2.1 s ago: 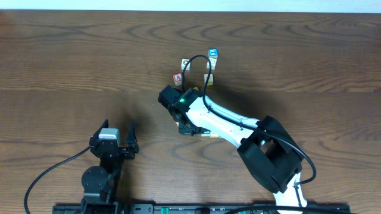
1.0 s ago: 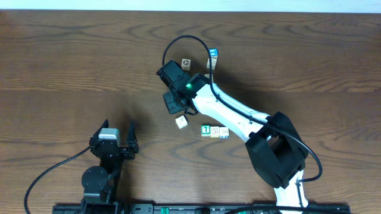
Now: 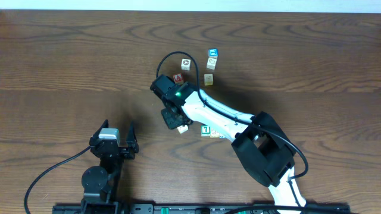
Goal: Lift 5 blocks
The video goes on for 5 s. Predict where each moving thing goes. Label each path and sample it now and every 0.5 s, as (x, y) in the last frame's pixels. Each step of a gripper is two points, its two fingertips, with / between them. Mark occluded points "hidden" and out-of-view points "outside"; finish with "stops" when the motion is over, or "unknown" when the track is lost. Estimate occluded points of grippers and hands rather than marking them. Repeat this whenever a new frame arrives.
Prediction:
white picture block: (183, 127) (186, 133) (187, 134) (187, 134) (187, 134) hidden hidden hidden hidden hidden hidden
robot's right gripper: (178, 119)/(178, 119) (182, 125)/(182, 125) (175, 122)/(175, 122) (171, 136)/(171, 136) (181, 143)/(181, 143) (182, 136)/(182, 136) (179, 132)/(179, 132) (181, 127)/(181, 127) (184, 125)/(184, 125) (187, 125)/(187, 125) (189, 125)/(189, 125)

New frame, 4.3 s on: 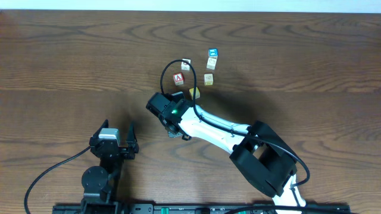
robot's right gripper: (184, 124)/(184, 124) (189, 126)/(189, 126) (181, 122)/(181, 122) (179, 94)/(184, 93) (172, 87)/(189, 79) (181, 89)/(197, 82) (189, 94)/(200, 89) (189, 94)/(200, 89) (192, 94)/(197, 91) (211, 86)/(217, 84) (237, 114)/(243, 112)

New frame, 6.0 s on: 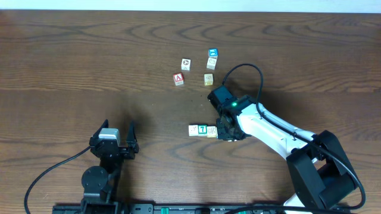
robot's right gripper: (228, 134)/(234, 134) (228, 133)/(235, 133) (228, 129)/(235, 129) (229, 131)/(236, 131) (228, 135)/(239, 135) (229, 133)/(243, 133) (243, 123)/(245, 123) (252, 132)/(252, 132) (245, 139)/(245, 139) (238, 135)/(238, 135) (236, 135)/(236, 135)

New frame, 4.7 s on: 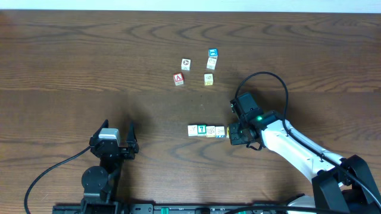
robot's right gripper: (238, 135)/(238, 135) (236, 135)/(236, 135) (234, 134)/(234, 134) (241, 138)/(241, 138) (251, 141)/(251, 141) (223, 90)/(223, 90) (199, 109)/(199, 109) (193, 116)/(193, 116) (194, 119)/(194, 119) stops

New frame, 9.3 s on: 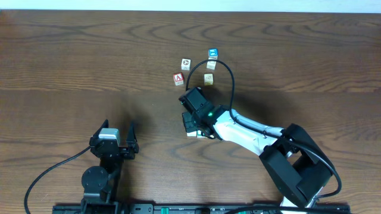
robot's right gripper: (192, 119)/(192, 119) (193, 121)/(193, 121) (185, 113)/(185, 113) (182, 121)/(182, 121) (183, 123)/(183, 123) (182, 121)/(182, 121) (184, 124)/(184, 124) (175, 122)/(175, 122) (212, 88)/(212, 88) (323, 111)/(323, 111) (311, 78)/(311, 78)

